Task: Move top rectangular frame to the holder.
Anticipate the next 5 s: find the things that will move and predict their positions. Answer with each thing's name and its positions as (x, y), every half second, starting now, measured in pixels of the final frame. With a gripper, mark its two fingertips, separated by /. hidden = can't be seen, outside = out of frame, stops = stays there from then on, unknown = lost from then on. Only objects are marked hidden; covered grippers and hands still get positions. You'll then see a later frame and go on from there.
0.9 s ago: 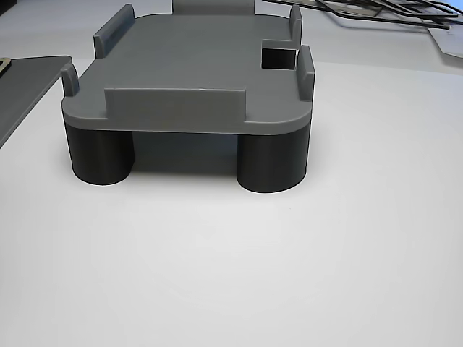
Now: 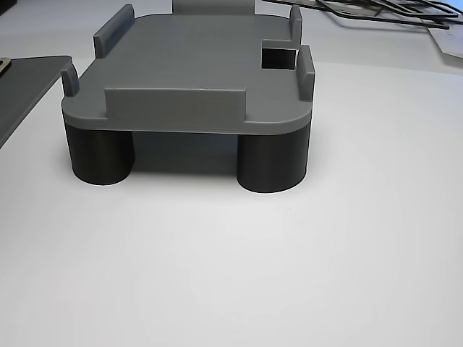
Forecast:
black rectangular frame with beige tape: (4, 66) (4, 66) (4, 66) (4, 66) (4, 66) hidden hidden hidden hidden (124, 3) (164, 13)

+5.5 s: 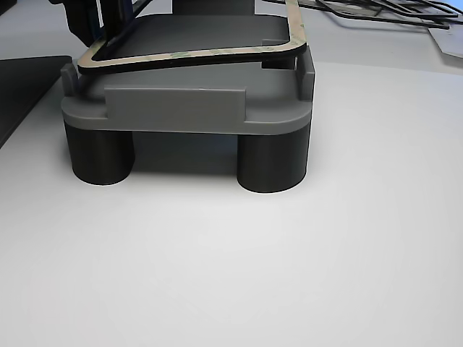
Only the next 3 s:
black rectangular frame with beige tape: (203, 23) (201, 28) (198, 34) (195, 39) (195, 43) (196, 51) (196, 56)
black and blue gripper: (91, 48)/(111, 43) (88, 51)/(108, 47) (85, 56)/(105, 51) (77, 60)/(103, 55) (59, 61)/(104, 57) outside outside

